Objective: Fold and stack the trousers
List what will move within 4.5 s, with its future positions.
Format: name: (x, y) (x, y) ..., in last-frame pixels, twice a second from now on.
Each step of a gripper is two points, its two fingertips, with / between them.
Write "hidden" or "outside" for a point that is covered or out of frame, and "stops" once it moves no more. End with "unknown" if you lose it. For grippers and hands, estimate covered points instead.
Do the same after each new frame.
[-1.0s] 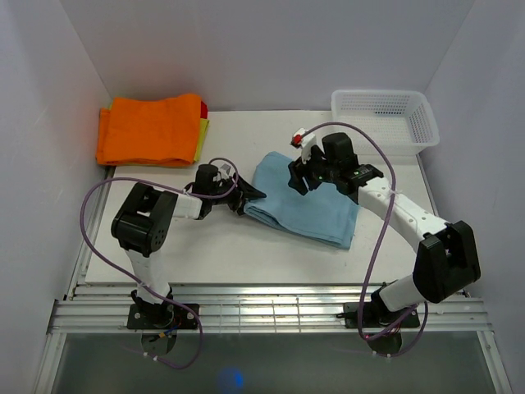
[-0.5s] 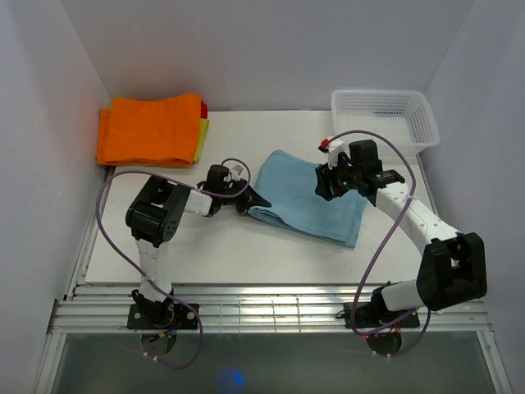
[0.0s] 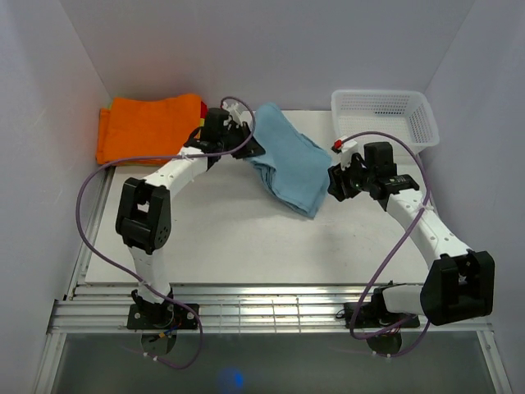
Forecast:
light blue folded trousers: (290, 162) (226, 116) (219, 111) (210, 105) (188, 99) (168, 108) (150, 121) (147, 121) stops
robot's left gripper: (261, 151)/(263, 151) (220, 111)/(221, 111) (215, 106)/(216, 107) (203, 90)/(204, 91) (166, 85)/(168, 86) (125, 106)/(127, 106) (113, 138)/(115, 137) (100, 149)/(122, 142) (121, 197)/(145, 196) unknown
robot's right gripper: (329, 190)/(340, 182) (331, 194)/(342, 186) (331, 194)/(342, 186) (331, 194)/(342, 186) (331, 194)/(341, 186) (329, 194)/(339, 187) (328, 196)/(338, 190) (331, 195)/(350, 183) (352, 203)/(373, 195) unknown

